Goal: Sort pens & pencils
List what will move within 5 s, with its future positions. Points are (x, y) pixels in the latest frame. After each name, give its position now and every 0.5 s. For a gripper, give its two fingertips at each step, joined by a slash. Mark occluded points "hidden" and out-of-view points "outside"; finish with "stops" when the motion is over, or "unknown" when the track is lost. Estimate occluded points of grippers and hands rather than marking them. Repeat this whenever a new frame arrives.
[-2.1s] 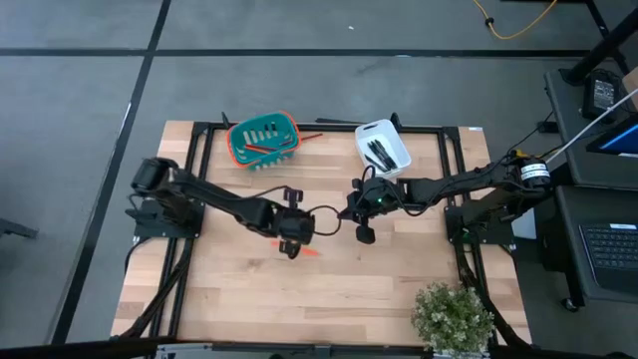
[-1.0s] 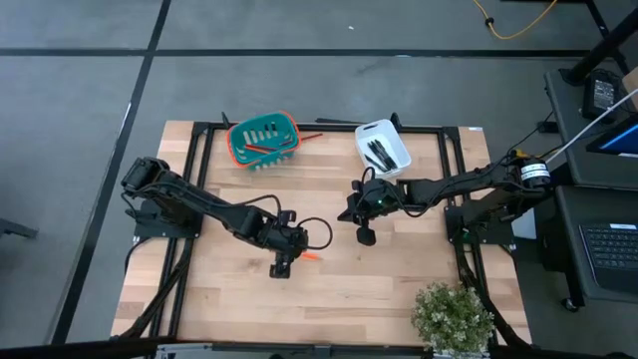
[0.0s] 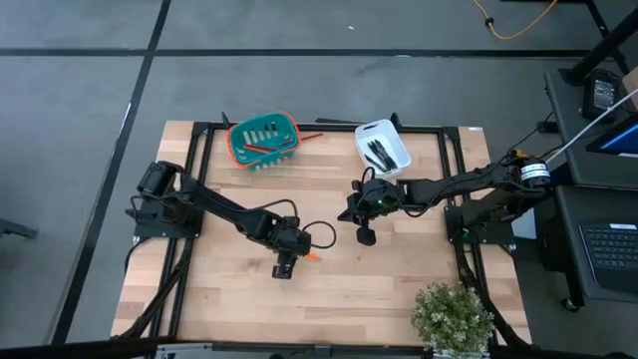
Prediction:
orange pen: (295, 254) (294, 258) (293, 259) (293, 259) (293, 258) (294, 258) (295, 258) (289, 255) (283, 244) (278, 224) (275, 210)
robot's left gripper: (299, 251)/(298, 258) (296, 252)/(295, 259) (295, 251)/(293, 258) (293, 256)/(291, 263) (292, 261)/(291, 263) (292, 261)/(291, 262) (292, 261)/(292, 262) (291, 258)/(291, 259) (287, 248)/(287, 249) (284, 225)/(284, 226) (281, 202)/(280, 203)

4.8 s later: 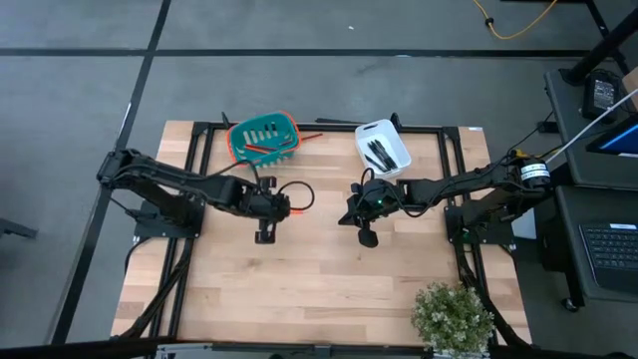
orange pen: (275, 210) hidden hidden hidden (259, 137) (257, 140) (261, 146) (264, 149) (265, 147) stops
robot's left gripper: (282, 213)/(282, 214) (274, 180)/(274, 181) (264, 145)/(264, 146) (263, 131)/(263, 132) (264, 135)/(265, 136) (261, 140)/(261, 141) (262, 146)/(263, 147) (268, 151)/(268, 152) (265, 146)/(266, 149) (272, 151)/(272, 154) (235, 178)/(234, 182)
robot's right gripper: (339, 225)/(339, 223) (339, 225)/(339, 224) (340, 225)/(340, 224) (340, 225)/(340, 224) (340, 225)/(340, 224) (340, 225)/(340, 224) (340, 225)/(340, 224) (340, 225)/(340, 224) (340, 225)/(340, 224) (339, 219)/(339, 218) (386, 221)/(385, 219)

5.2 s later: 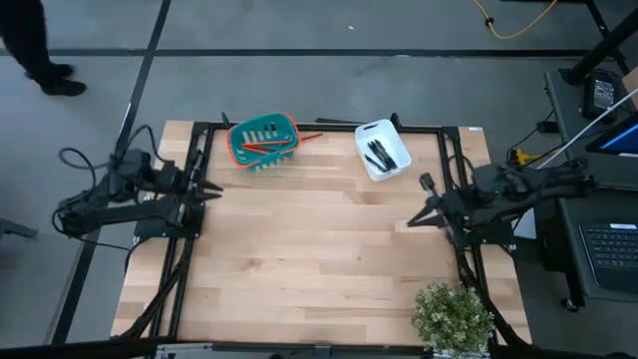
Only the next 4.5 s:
robot's left gripper: (224, 190)/(223, 194) (238, 209)/(237, 213) (247, 216)/(245, 220) stops
robot's right gripper: (408, 227)/(407, 225) (427, 233)/(426, 232) (411, 241)/(411, 239) (407, 236)/(407, 235) (405, 231)/(405, 230) stops

